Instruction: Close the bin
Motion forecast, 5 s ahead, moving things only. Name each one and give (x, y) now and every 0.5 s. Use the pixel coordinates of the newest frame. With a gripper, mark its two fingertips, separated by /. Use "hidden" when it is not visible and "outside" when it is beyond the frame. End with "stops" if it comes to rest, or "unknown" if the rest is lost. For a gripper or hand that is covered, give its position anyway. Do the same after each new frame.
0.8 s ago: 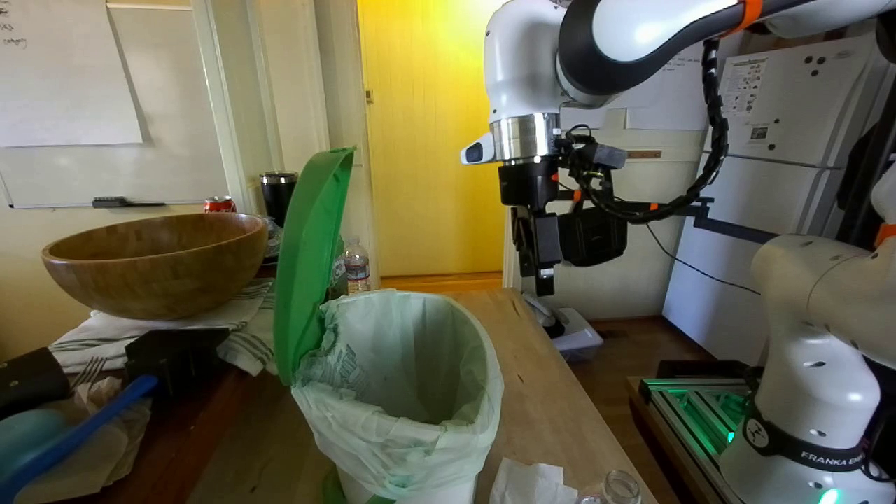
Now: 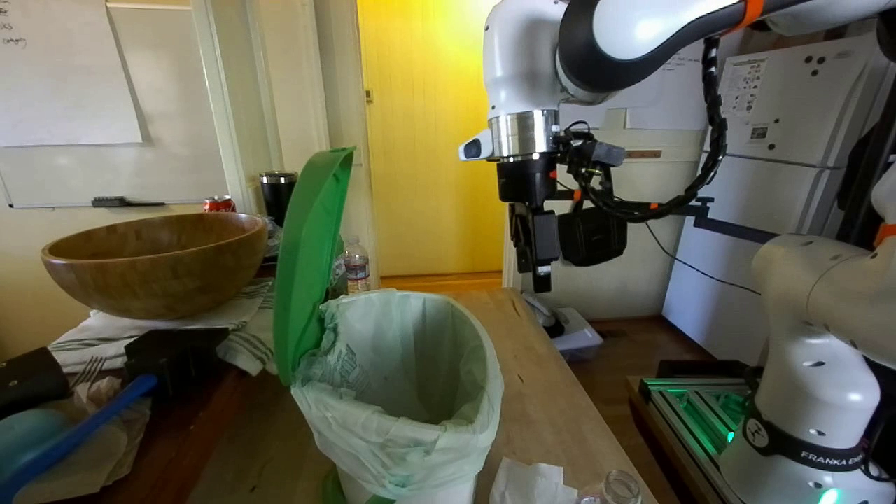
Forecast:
gripper: (525, 273)/(542, 292) (526, 274)/(542, 292) (526, 274)/(542, 293) (524, 268)/(538, 286) (522, 248)/(529, 260) (497, 202)/(514, 218) (453, 160)/(474, 179) (445, 159)/(465, 177) (381, 87)/(391, 97) (337, 95)/(337, 97) (313, 113)/(307, 114)

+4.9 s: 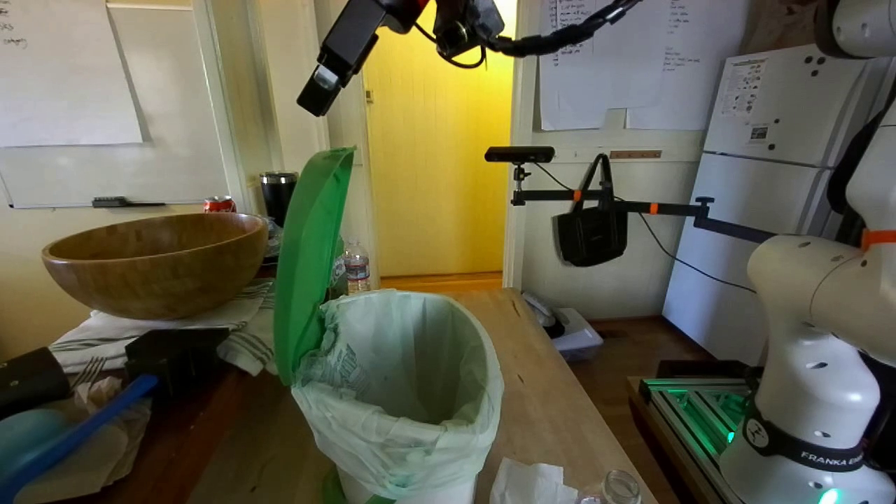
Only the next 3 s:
green bin lid: (311, 263) (317, 262) (323, 261) (334, 267) (405, 363) stops
gripper: (315, 111)/(309, 112) (311, 131)/(304, 136) (316, 149)/(310, 153) (341, 160)/(341, 163) (370, 193)/(376, 201) (382, 186)/(393, 198) (408, 195)/(426, 210)

